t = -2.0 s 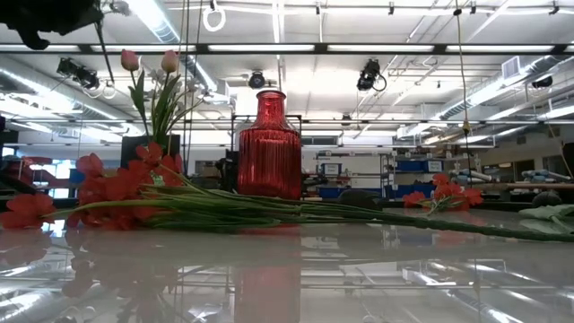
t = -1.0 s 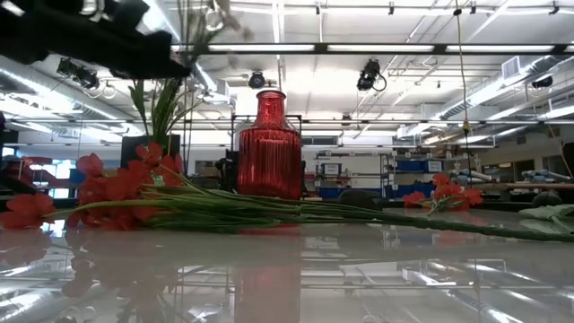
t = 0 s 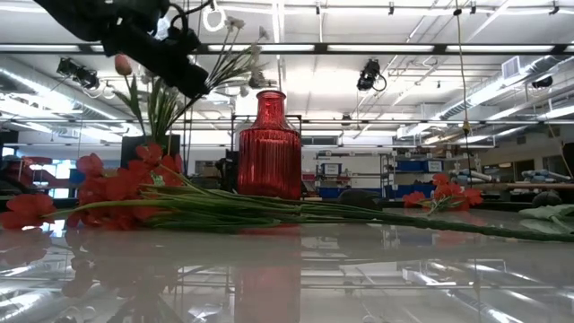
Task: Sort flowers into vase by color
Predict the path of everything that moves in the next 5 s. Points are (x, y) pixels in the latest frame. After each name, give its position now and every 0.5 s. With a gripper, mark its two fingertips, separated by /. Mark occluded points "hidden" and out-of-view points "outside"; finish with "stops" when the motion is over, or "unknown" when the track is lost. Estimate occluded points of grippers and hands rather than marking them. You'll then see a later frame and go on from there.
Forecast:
white flower sprig: (224, 74) (213, 77) (204, 81) (197, 85) (189, 87) (190, 92) (178, 100) stops
robot's left gripper: (207, 92)/(208, 92) (199, 99)/(200, 99) (197, 98)/(198, 98) (189, 103)/(189, 104) (186, 102)/(187, 102) (182, 103)/(193, 102) (189, 99)/(196, 99) (221, 111)/(225, 110) (248, 145)/(251, 144) (245, 186)/(250, 185) (241, 200)/(242, 203)

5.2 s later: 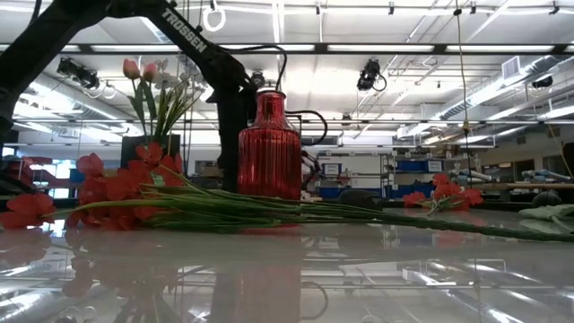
white flower sprig: hidden hidden hidden (214, 75) (172, 50) (174, 43) (186, 27) (173, 22) (139, 27) (160, 31) (181, 35)
robot's left gripper: (240, 201)/(240, 204) (241, 206)/(241, 206) (243, 123)/(243, 123) (210, 71)/(210, 71) (160, 35)/(160, 35) (159, 29)/(159, 29) (188, 3)/(188, 3) outside (138, 8)/(138, 8) (135, 19)/(135, 19) (178, 25)/(178, 25)

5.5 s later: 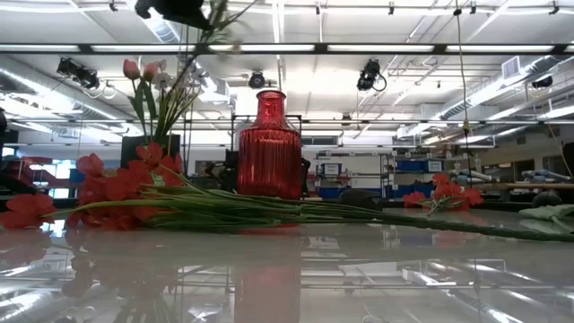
white flower sprig: (203, 39) (204, 38) (205, 38) (205, 40) (202, 51) (202, 63) (202, 67) (203, 62) (205, 57) (201, 30) (207, 12)
robot's left gripper: (209, 28)/(209, 28) outside (209, 2)/(209, 2) (192, 25)/(192, 25) (192, 48)/(192, 48) (194, 66)/(194, 66) (195, 72)/(195, 72) (195, 80)/(195, 80) (200, 55)/(200, 55) outside outside

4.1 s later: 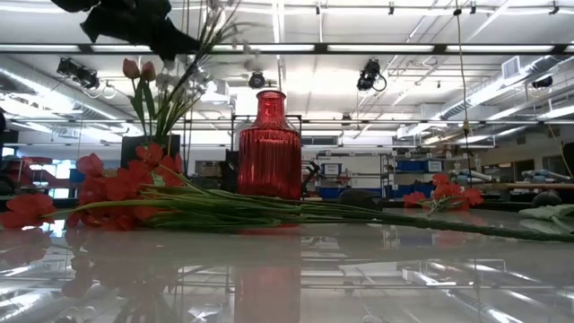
white flower sprig: (206, 50) (200, 25) (210, 10) (233, 7) (252, 13) (269, 18) (283, 23) (285, 29) (284, 31) (248, 31) (194, 36)
robot's left gripper: (201, 45)/(201, 45) outside outside outside outside outside (277, 15)/outside (287, 15)/outside (295, 10)/(295, 8) (255, 11)/(255, 11) (196, 46)/(197, 46)
robot's right gripper: outside outside outside outside outside outside outside outside outside outside/(333, 11) outside/(363, 10)

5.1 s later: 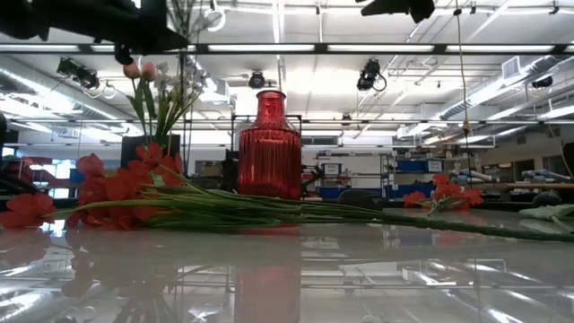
white flower sprig: (185, 39) (155, 49) (152, 50) (154, 61) (156, 74) (157, 84) (157, 87) (157, 90) stops
robot's left gripper: (188, 43)/(188, 43) (157, 71)/(157, 71) (151, 67)/(152, 67) (155, 84)/(155, 84) (159, 99)/(160, 98) (166, 114)/(174, 113) (157, 116)/(169, 114) (120, 120)/(135, 112) (82, 123)/(102, 111) (129, 112)/(142, 90) (176, 122)/(185, 94)
robot's right gripper: (359, 1)/(364, 13) (365, 14)/(371, 26) (369, 13)/(374, 25) (370, 10)/(374, 22) (371, 11)/(375, 23) (371, 8)/(376, 21) (371, 6)/(376, 20) (370, 5)/(376, 20) (411, 54)/(424, 66) (421, 70)/(435, 81) (428, 105)/(446, 112)

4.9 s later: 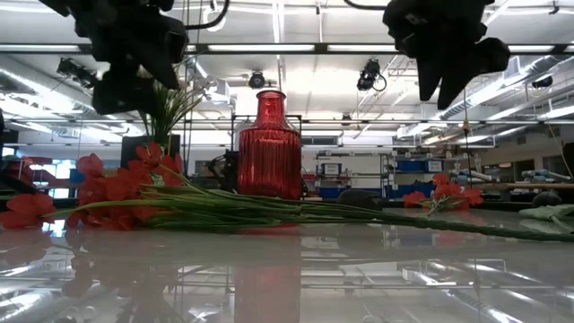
small red flower sprig: (443, 196) (443, 196) (443, 196) (443, 196) (443, 196) (443, 196) (443, 196) (437, 194) (421, 189) (405, 185) (347, 109)
robot's left gripper: (166, 117)/(176, 89) (190, 122)/(196, 94) (185, 119)/(184, 91) (181, 123)/(171, 100) (200, 120)/(193, 97) (215, 109)/(211, 83) (216, 109)/(217, 81) (214, 112)/(218, 84) (216, 115)/(224, 88) (225, 109)/(236, 81) (256, 73)/(261, 41)
robot's right gripper: (426, 99)/(443, 107) (424, 140)/(447, 142) (438, 153)/(465, 154) (426, 127)/(463, 136) (410, 58)/(434, 69) (438, 37)/(443, 39) (424, 138)/(442, 141) (426, 176)/(453, 179) (428, 201)/(451, 203) (422, 200)/(424, 200) (343, 121)/(344, 122)

